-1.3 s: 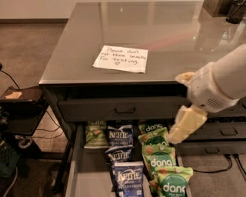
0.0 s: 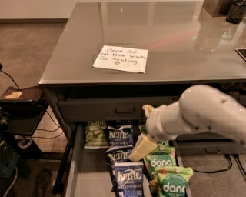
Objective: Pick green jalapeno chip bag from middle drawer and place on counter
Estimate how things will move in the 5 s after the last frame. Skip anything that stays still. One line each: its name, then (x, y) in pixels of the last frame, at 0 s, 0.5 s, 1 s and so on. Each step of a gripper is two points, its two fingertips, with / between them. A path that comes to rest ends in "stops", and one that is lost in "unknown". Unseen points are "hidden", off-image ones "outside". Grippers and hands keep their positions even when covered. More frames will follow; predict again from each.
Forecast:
robot gripper with yellow fingers: (144, 107)/(131, 159) (130, 120)/(121, 166) (123, 124)/(113, 167) (117, 126)/(107, 167) (109, 128)/(100, 169) (98, 128)/(91, 167) (90, 124)/(85, 161) (92, 123)/(86, 159) (94, 123)/(88, 157) (97, 122)/(89, 155) (99, 123)/(90, 150)

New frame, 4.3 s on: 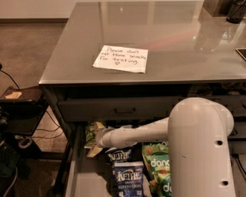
green jalapeno chip bag: (96, 133) (96, 133) (96, 133) (96, 133) (96, 133) (96, 133) (97, 132) (97, 132) (96, 133) (93, 135) (88, 137)
robot gripper with yellow fingers: (96, 122)/(88, 156) (98, 123)/(89, 151) (100, 124)/(92, 147) (102, 125)/(94, 147) (102, 125)/(95, 147) (102, 125)/(94, 146) (101, 129)/(94, 145) (98, 135)/(95, 142) (96, 135)/(94, 142) (93, 136)/(92, 142) (88, 137)/(86, 145)

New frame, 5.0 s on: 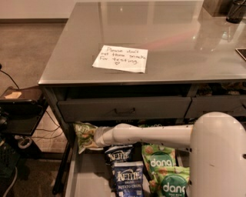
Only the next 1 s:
green jalapeno chip bag: (88, 137) (87, 139) (93, 142)
robot gripper with yellow fingers: (88, 137)/(86, 145) (87, 139)/(85, 148) (93, 139)/(90, 152)

